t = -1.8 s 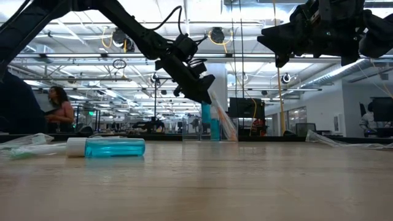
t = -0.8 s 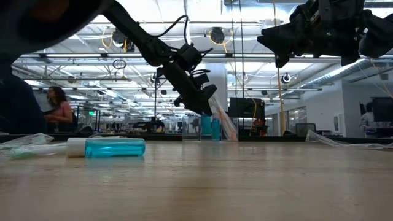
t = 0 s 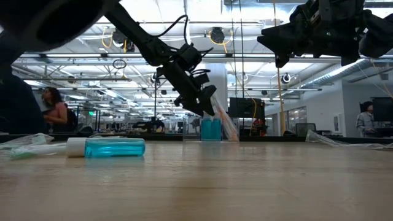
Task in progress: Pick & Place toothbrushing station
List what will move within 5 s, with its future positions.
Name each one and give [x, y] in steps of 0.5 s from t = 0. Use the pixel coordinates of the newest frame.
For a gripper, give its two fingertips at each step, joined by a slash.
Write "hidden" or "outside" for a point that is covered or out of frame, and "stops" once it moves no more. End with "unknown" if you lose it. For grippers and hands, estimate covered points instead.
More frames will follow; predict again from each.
blue mouthwash bottle: [106, 147] [106, 147] [106, 147] [106, 147] [106, 147] [106, 147] [106, 147] [117, 146] [128, 142] [171, 106] [192, 79]
robot's left gripper: [206, 114]/[214, 114] [201, 93]/[210, 92] [181, 60]/[183, 52] [130, 75]/[128, 62] [100, 111]/[90, 95] [90, 148]/[80, 146] [90, 146]/[83, 147] [98, 145]/[95, 146] [111, 139]/[108, 141] [156, 103]/[153, 107] [179, 77]/[177, 80]
robot's right gripper: [262, 31]/[258, 37] [262, 32]/[258, 38] [262, 32]/[258, 38] [262, 32]/[258, 38] [262, 29]/[258, 36] [262, 29]/[258, 36] [262, 29]/[258, 36] [262, 29]/[258, 35] [262, 29]/[258, 36] [260, 51]/[258, 57] [235, 55]/[233, 65]

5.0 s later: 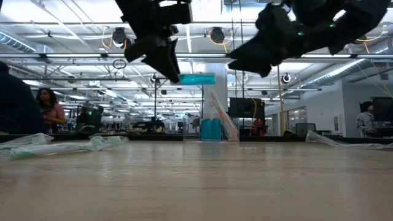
blue mouthwash bottle: [192, 79] [204, 61] [205, 61] [205, 60] [206, 43] [214, 18] [227, 1] hidden hidden hidden hidden
robot's left gripper: [179, 77]/[177, 80] [192, 58]/[191, 63] [192, 57]/[192, 63] [193, 56]/[193, 61] [201, 33]/[208, 40] [200, 0]/outside outside outside outside outside outside
robot's right gripper: [235, 55]/[233, 65] [218, 51]/[220, 66] [217, 53]/[218, 62] [217, 54]/[218, 60] [217, 51]/[217, 57] [221, 9]/[221, 14] outside outside outside outside outside

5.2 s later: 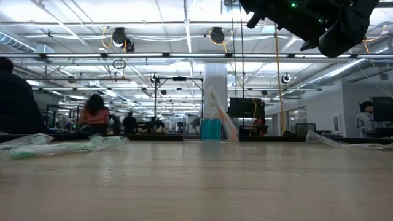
blue mouthwash bottle: hidden hidden hidden hidden hidden [198, 76] [200, 87] [202, 101] [206, 115] [208, 121] [208, 121]
robot's left gripper: outside outside outside outside [195, 2]/outside [193, 59]/[196, 58] [194, 86]/[196, 85] [199, 96]/[202, 95] [198, 97]/[202, 96] [197, 97]/[204, 95] [186, 98]/[194, 99]
robot's right gripper: outside outside outside outside [236, 36]/[237, 47] [250, 50]/[253, 57] stops

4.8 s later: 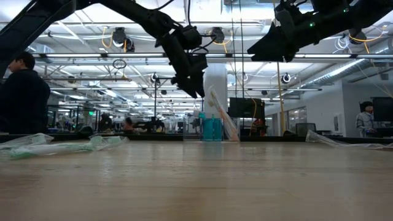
blue mouthwash bottle: [208, 127] [208, 127] [209, 127] [216, 127] [219, 127] stops
blue mouthwash bottle: [208, 121] [208, 121] [209, 121] [216, 117] [222, 122] [223, 127] stops
clear plastic organizer: [212, 129] [212, 129] [212, 129] [219, 129] [223, 129] stops
robot's left gripper: [196, 97]/[203, 96] [184, 104]/[191, 104] [190, 111]/[196, 111] [197, 107]/[203, 107] [204, 104]/[210, 103] [203, 90]/[208, 89] [170, 56]/[171, 49] [84, 103]/[94, 97] [27, 135]/[46, 134] [19, 148]/[40, 147] [27, 148]/[32, 148]

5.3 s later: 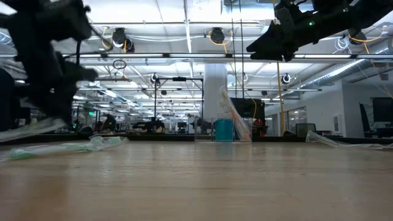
wrapped pale green toothbrush: [27, 131] [140, 42] [172, 55] [186, 72] [192, 65] [196, 67] [201, 73] [203, 91] [204, 107] [206, 110] [207, 112]
robot's left gripper: [64, 126]/[68, 125] [155, 10]/[156, 8] [179, 29]/[180, 27] [194, 48]/[195, 47] [198, 32]/[199, 30] [198, 32]/[199, 30] [193, 28]/[195, 22] [184, 23]/[189, 12] [184, 34]/[189, 24] stops
robot's right gripper: [249, 48]/[253, 56] [246, 44]/[248, 53] [220, 39]/[222, 49] [207, 27]/[209, 38] [199, 45]/[200, 54] [194, 45]/[195, 49] [197, 51]/[197, 52] [208, 72]/[209, 72] [204, 96]/[205, 96] [204, 88]/[208, 90] [207, 91]/[213, 94]

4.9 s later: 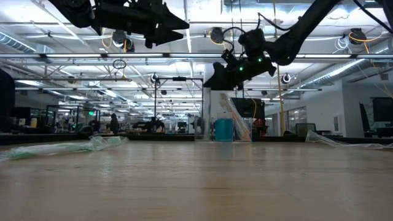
wrapped green toothbrush: [52, 149] [52, 149] [52, 149] [52, 149] [52, 149] [52, 149] [52, 149] [80, 148] [102, 147] stops
robot's left gripper: [183, 35]/[189, 26] [183, 41]/[188, 32] [115, 100]/[121, 96] outside/[20, 105] outside outside outside [24, 132]/[63, 125] outside outside outside
robot's right gripper: [206, 87]/[213, 90] [206, 76]/[212, 80] [218, 46]/[220, 53] [227, 41]/[228, 49] [233, 43]/[232, 51] [242, 31]/[239, 40] [245, 29]/[242, 38] [245, 30]/[242, 38] [246, 33]/[242, 41] stops

